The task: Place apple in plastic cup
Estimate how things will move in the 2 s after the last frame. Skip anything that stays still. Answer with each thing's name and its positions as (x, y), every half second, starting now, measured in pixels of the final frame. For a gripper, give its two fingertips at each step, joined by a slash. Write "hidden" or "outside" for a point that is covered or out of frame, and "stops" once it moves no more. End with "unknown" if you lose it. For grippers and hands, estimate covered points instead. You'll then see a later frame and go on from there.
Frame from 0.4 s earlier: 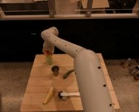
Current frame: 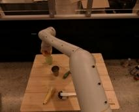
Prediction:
red apple: (46, 53) (46, 53) (46, 54) (48, 54) (49, 54)
robot's right gripper: (46, 53)/(45, 53) (46, 54)/(45, 54) (47, 55)/(46, 55) (52, 56)/(44, 53) (55, 56)/(43, 52)

